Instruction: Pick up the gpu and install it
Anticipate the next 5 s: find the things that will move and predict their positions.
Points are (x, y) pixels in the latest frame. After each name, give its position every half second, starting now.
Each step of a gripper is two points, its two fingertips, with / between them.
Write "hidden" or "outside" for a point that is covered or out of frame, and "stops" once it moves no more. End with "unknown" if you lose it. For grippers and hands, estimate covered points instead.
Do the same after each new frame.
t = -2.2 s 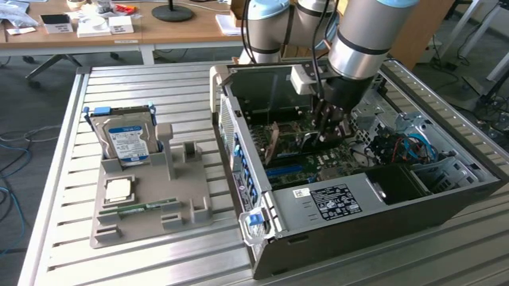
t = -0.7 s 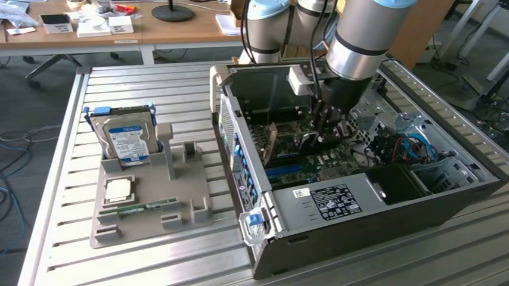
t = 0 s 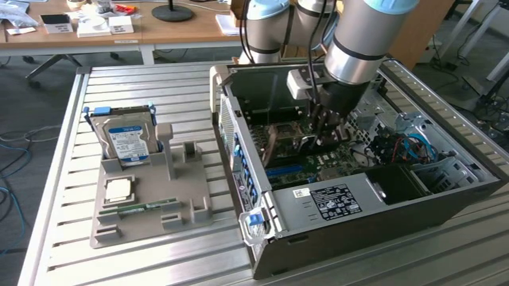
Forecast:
graphics card: (302, 148) (301, 150) (300, 152) (298, 154) (296, 155) (295, 156) (294, 156) (293, 158) stops
gripper: (315, 137)/(318, 143) (313, 139)/(316, 146) (312, 140)/(315, 147) (310, 142)/(313, 149) (309, 144)/(312, 150) (307, 145)/(310, 152) (306, 145)/(309, 152) (304, 147)/(307, 154) stops

